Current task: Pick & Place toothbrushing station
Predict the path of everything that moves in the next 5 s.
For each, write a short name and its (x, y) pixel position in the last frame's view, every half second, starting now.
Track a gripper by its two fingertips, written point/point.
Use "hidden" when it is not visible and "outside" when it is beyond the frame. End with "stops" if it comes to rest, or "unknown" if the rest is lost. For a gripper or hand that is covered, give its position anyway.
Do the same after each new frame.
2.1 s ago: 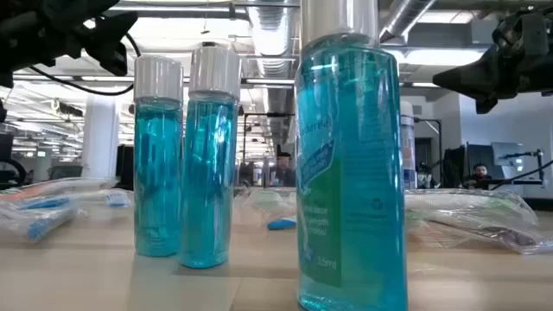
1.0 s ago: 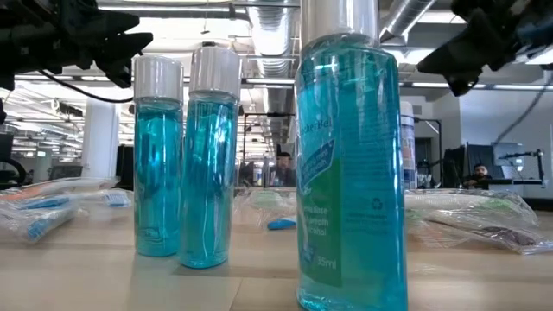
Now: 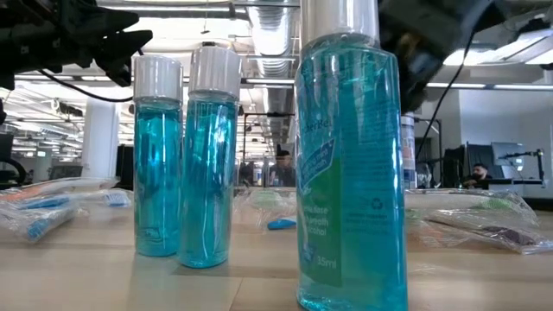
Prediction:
wrapped green toothbrush: (385, 203) (385, 203) (383, 201) (372, 189) (353, 196) (350, 184) (345, 171) (339, 173) (315, 161) (269, 112) (229, 69)
wrapped purple toothbrush: (441, 221) (441, 221) (442, 221) (451, 221) (455, 221) stops
wrapped orange toothbrush: (376, 218) (376, 218) (375, 218) (372, 218) (372, 218) (367, 216) (363, 214) (361, 216) stops
wrapped blue toothbrush: (341, 219) (341, 219) (341, 219) (336, 219) (327, 218) (317, 204) (307, 189) (304, 199) (301, 215) stops
robot's left gripper: (152, 35)/(140, 21) (152, 35)/(140, 20) (152, 35)/(140, 20) (155, 41)/(143, 27) (155, 39)/(144, 25) (155, 39)/(144, 25) (155, 39)/(144, 25) (155, 39)/(144, 25) (155, 39)/(144, 25) (155, 35)/(143, 21) (158, 26)/(144, 10)
robot's right gripper: (324, 157)/(324, 158) (311, 160)/(311, 165) (306, 174)/(307, 180) (275, 210)/(279, 211) (272, 213)/(274, 214) (271, 211)/(272, 211) (252, 163)/(252, 164) (254, 166)/(254, 166) (257, 169)/(258, 169) (225, 107)/(225, 108) (191, 47)/(191, 47)

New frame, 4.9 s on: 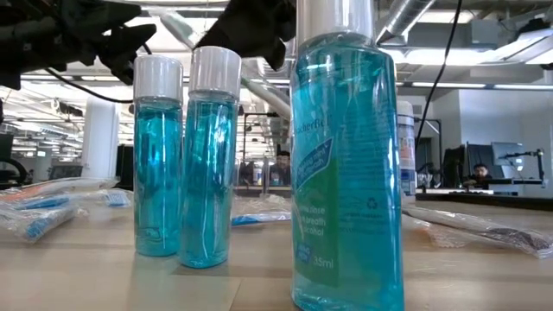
wrapped green toothbrush: (232, 72) (218, 57) (208, 45) (207, 44) (207, 44) (207, 44) (207, 44) (207, 44) (205, 45) (206, 48) (227, 74)
robot's left gripper: (156, 28)/(143, 12) (165, 27)/(152, 11) (188, 15)/outside (193, 9)/outside outside outside outside outside outside (199, 21)/(199, 20) (225, 48)/(225, 47)
robot's right gripper: (197, 57)/(197, 57) (180, 23)/(180, 24) (175, 10)/(175, 10) (174, 10)/(175, 10) (174, 9)/(175, 9) (175, 10)/(175, 11) (175, 11)/(176, 12) (173, 13)/(179, 24) (194, 22)/(201, 35) (257, 13)/(259, 26) (286, 36)/(287, 48)

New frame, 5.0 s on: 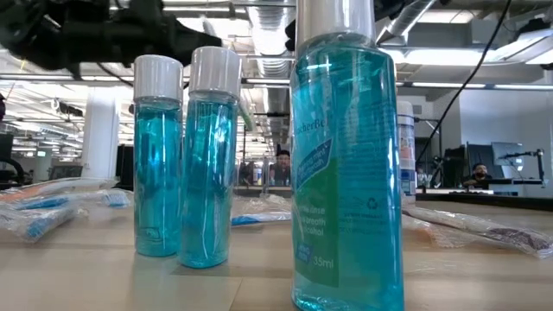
wrapped green toothbrush: (227, 74) (235, 91) (239, 123) (242, 144) (245, 149) (248, 153) stops
wrapped purple toothbrush: (458, 222) (458, 222) (458, 222) (458, 222) (458, 222) (458, 222) (458, 222) (458, 222) (458, 222) (441, 220) (443, 221)
wrapped orange toothbrush: (359, 218) (359, 218) (359, 218) (359, 218) (359, 218) (359, 218) (359, 218) (359, 218) (359, 218) (346, 216) (346, 218)
wrapped blue toothbrush: (301, 215) (301, 215) (301, 215) (301, 215) (301, 215) (301, 215) (301, 215) (301, 215) (301, 215) (278, 213) (271, 214)
robot's left gripper: (225, 48)/(225, 47) (237, 72)/(238, 71) (242, 106)/(243, 106) (245, 121)/(246, 120) (240, 122)/(244, 120) (235, 98)/(242, 92) (237, 98)/(241, 90) (239, 86)/(240, 76) stops
robot's right gripper: (286, 36)/(287, 48) (288, 41)/(288, 52) (287, 40)/(287, 51) (287, 41)/(287, 51) (287, 41)/(287, 51) (288, 41)/(287, 52) (312, 74)/(312, 84) (357, 137)/(359, 147) (374, 168)/(377, 178) (347, 205)/(351, 212) (342, 190)/(346, 199)

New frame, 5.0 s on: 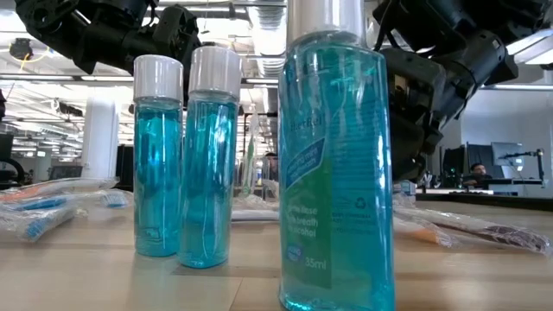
wrapped purple toothbrush: (443, 221) (445, 223) (432, 222) (399, 185) hidden (306, 95) (286, 78) (284, 79) stops
robot's left gripper: (238, 89)/(239, 78) (238, 89)/(239, 78) (238, 89)/(239, 78) (238, 89)/(239, 78) (239, 87)/(240, 75) (244, 57)/(242, 40) (255, 38)/(251, 20) (266, 33)/(262, 14) (267, 21)/(264, 11) (266, 21)/(264, 12) (265, 18)/(265, 17)
robot's right gripper: (342, 190)/(346, 199) (331, 209)/(336, 218) (320, 202)/(320, 203) (308, 137)/(308, 137) (298, 76)/(298, 76) (276, 47)/(276, 47) (265, 25)/(265, 25) (263, 28)/(263, 28) (262, 30)/(262, 30) (265, 21)/(265, 21) (266, 25)/(266, 25)

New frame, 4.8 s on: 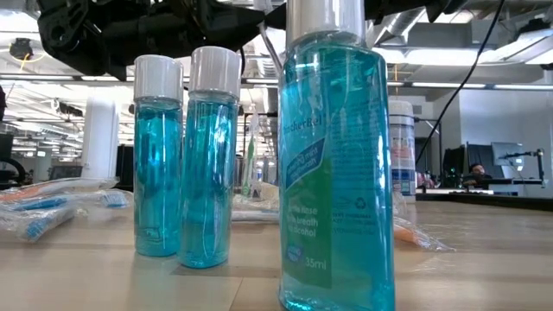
wrapped purple toothbrush: (282, 78) (281, 78) (270, 76) (257, 84) (247, 97) (245, 117) (246, 132) (247, 146) (245, 151) stops
robot's left gripper: (266, 20)/(264, 14) (265, 18)/(265, 17) (261, 30)/(260, 29) (252, 57)/(252, 57) (246, 77)/(247, 77) (246, 94)/(246, 94) (249, 119)/(250, 119) (249, 127)/(250, 126) (246, 127)/(250, 125) (239, 127)/(250, 121) (233, 119)/(245, 115)
robot's right gripper: (266, 25)/(266, 25) (265, 22)/(266, 24) (273, 23)/(275, 33) (277, 17)/(278, 29) (278, 10)/(279, 23) (278, 11)/(279, 24) (278, 11)/(279, 24) (279, 11)/(279, 24) (279, 12)/(279, 25) (279, 13)/(279, 25) (281, 17)/(281, 29)

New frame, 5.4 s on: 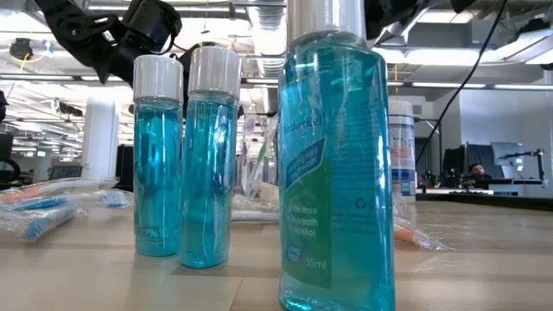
wrapped orange toothbrush: (344, 214) (344, 214) (344, 214) (344, 214) (344, 214) (344, 214) (344, 214) (344, 214) (351, 212) (342, 175) (329, 130)
robot's left gripper: (230, 123)/(239, 117) (236, 117)/(242, 108) (237, 113)/(241, 101) stops
robot's right gripper: (288, 39)/(288, 51) (283, 121)/(286, 130) (285, 165)/(290, 171) (282, 179)/(288, 184) (278, 184)/(284, 190) (278, 185)/(284, 191) (278, 184)/(284, 190) (279, 184)/(285, 190) (271, 201)/(277, 206) (272, 194)/(272, 194) (268, 107)/(268, 107)

